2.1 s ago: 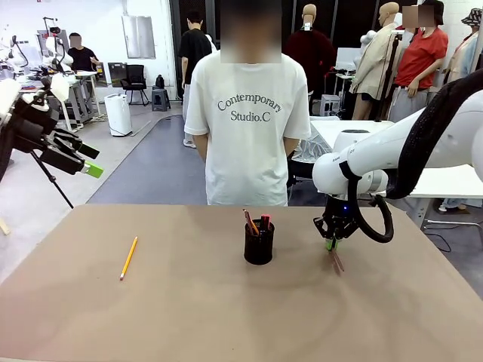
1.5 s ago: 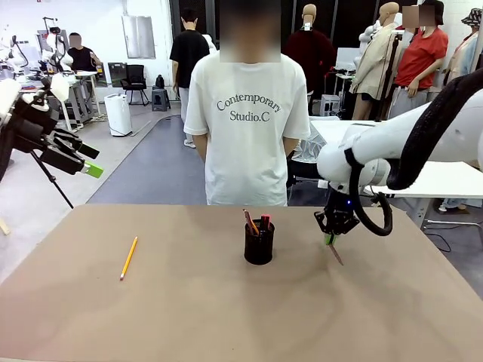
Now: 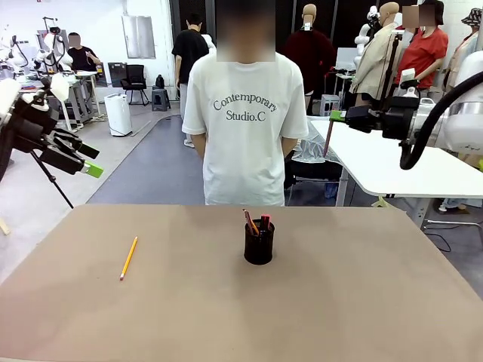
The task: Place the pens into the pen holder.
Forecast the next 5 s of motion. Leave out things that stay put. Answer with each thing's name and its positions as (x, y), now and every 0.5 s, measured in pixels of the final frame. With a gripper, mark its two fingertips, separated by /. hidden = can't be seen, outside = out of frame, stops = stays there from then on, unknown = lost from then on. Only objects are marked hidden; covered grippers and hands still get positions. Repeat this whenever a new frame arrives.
dark red pen: (329, 134) (330, 137) (320, 136) (297, 139) (277, 153) (266, 178) (262, 190) (262, 198) (259, 217) (257, 229) (255, 234)
robot's right gripper: (331, 115)/(331, 114) (333, 118)/(332, 117) (324, 117)/(324, 116) (295, 119)/(295, 119) (276, 133)/(275, 134) (265, 164)/(264, 165) (260, 174)/(259, 175) (260, 179)/(259, 180) (256, 195)/(255, 196) (258, 194)/(254, 201) (266, 190)/(259, 203)

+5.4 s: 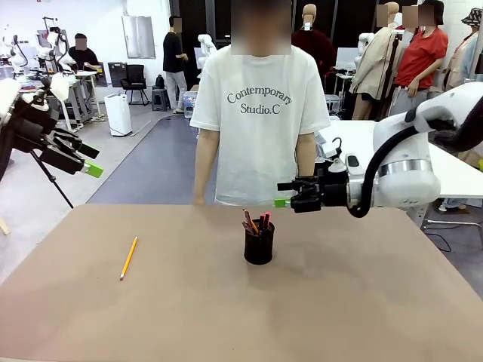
robot's left gripper: (100, 173)/(97, 155) (100, 173)/(97, 155) (100, 173)/(97, 155) (100, 173)/(97, 155) (100, 173)/(97, 155) (100, 173)/(97, 155) (100, 173)/(97, 155) (100, 173)/(97, 155) (100, 173)/(97, 155) (106, 200)/(92, 190) (104, 210)/(82, 199)
robot's right gripper: (277, 186)/(274, 200) (298, 173)/(302, 187) (331, 170)/(339, 185) (353, 172)/(363, 188) stops

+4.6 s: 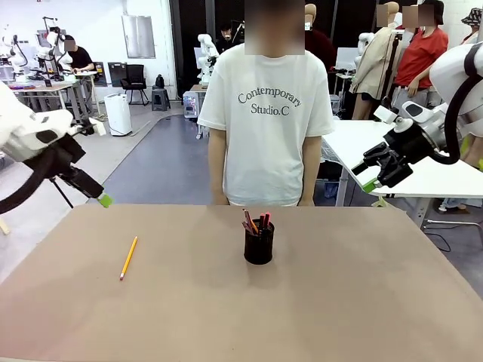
yellow pencil: (129, 258) (129, 258) (129, 258) (129, 258) (129, 258) (129, 258) (129, 258) (129, 258) (129, 258) (130, 254) (131, 248)
robot's left gripper: (108, 205)/(92, 196) (105, 211)/(83, 199) (105, 210)/(82, 198) (100, 219)/(65, 216) (132, 223)/(99, 226) (142, 239)/(112, 238) (144, 243)/(115, 242) (147, 246)/(117, 246) (142, 250)/(125, 250) (136, 250)/(133, 250) (135, 241)/(133, 241)

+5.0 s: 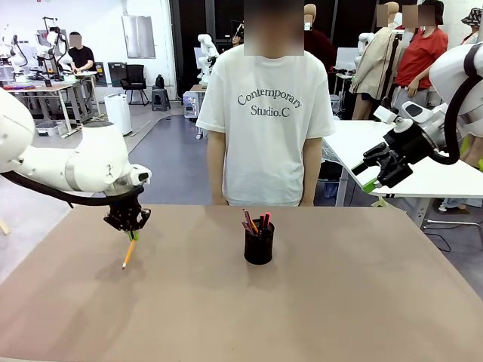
yellow pencil: (131, 248) (138, 220) (143, 209) (147, 203) (157, 193) (183, 179) (209, 173) (238, 170) (247, 172) (251, 180) (256, 195)
robot's left gripper: (135, 241)/(133, 241) (150, 202)/(148, 202) (156, 188)/(155, 188) (156, 192)/(156, 191) (163, 183)/(163, 182) (185, 166)/(186, 165) (220, 170)/(220, 168) (249, 160)/(249, 158) (248, 162)/(248, 161) (253, 172)/(253, 171) (257, 186)/(257, 185)

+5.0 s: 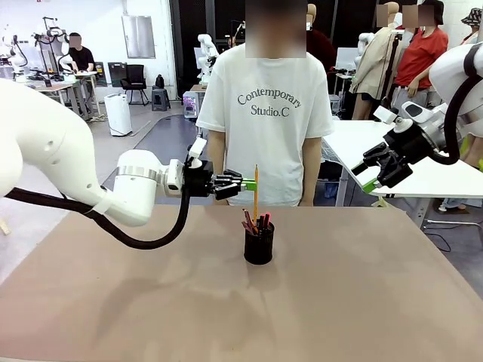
yellow pencil: (256, 195) (253, 222) (251, 233) stops
robot's left gripper: (257, 186)/(257, 185) (259, 192)/(261, 185) (255, 194)/(259, 181) (253, 196)/(257, 182) (253, 197)/(257, 183) (230, 196)/(236, 187) (199, 191)/(203, 184) (175, 190)/(179, 177) (161, 188)/(163, 172) stops

